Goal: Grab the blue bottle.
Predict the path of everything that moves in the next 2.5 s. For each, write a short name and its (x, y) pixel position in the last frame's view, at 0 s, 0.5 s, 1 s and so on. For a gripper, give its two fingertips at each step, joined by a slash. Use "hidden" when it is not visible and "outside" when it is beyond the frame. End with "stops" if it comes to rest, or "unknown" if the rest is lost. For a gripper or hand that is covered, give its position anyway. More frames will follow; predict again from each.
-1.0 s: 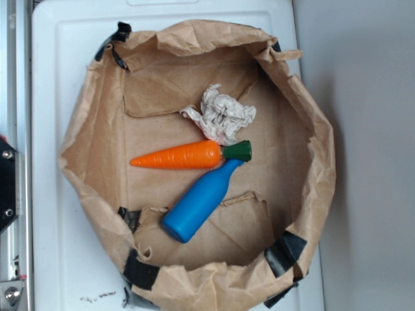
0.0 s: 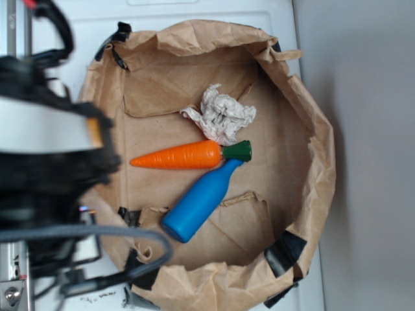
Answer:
black robot gripper: (81, 146)/(78, 198) (118, 146)/(117, 199) (155, 147)/(156, 200) (192, 148)/(196, 202) (202, 158)/(211, 212) (204, 170)/(221, 224)

